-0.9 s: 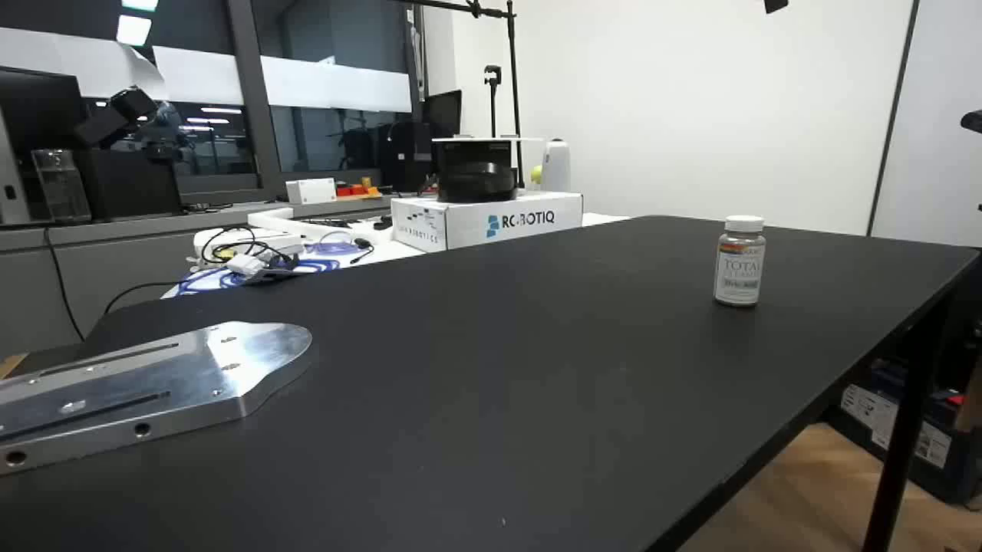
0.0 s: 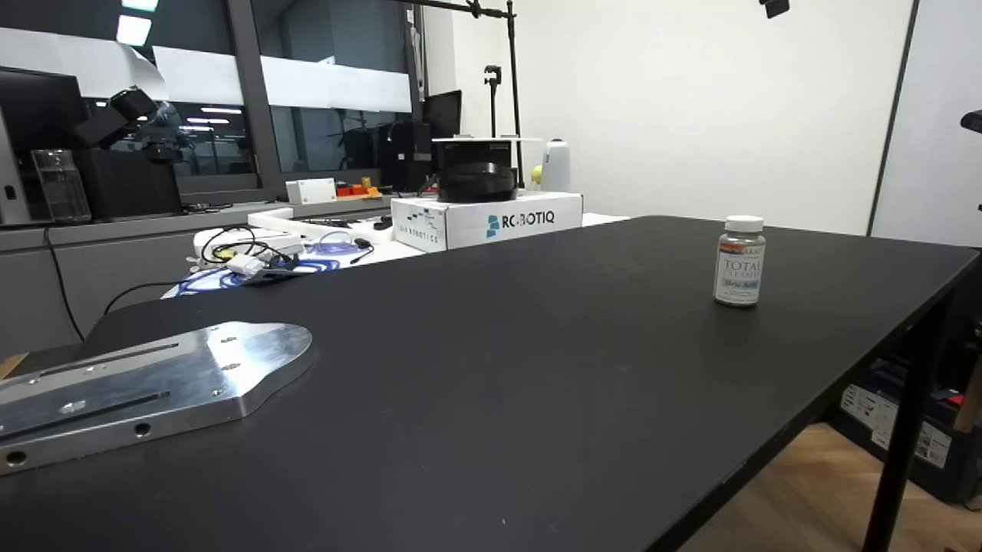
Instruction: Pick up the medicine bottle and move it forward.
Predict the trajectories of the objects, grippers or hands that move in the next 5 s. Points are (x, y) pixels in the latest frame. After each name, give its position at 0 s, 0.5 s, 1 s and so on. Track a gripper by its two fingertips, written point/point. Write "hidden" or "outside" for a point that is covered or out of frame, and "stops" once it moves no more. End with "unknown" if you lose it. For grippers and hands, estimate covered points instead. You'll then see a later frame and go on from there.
white-capped medicine bottle: (740, 262) (740, 262) (740, 262) (740, 262) (740, 262) (740, 262) (736, 241) (730, 190) (724, 192) (683, 183) (617, 185)
gripper: (777, 15)/(772, 2) (759, 40)/(750, 30) (746, 116)/(731, 115) (750, 169)/(727, 173) (757, 200)/(730, 207) (758, 224)/(734, 232) (756, 221)/(740, 226) (748, 159)/(733, 161) (749, 161)/(734, 163) (698, 156)/(682, 159) (630, 162)/(613, 164)

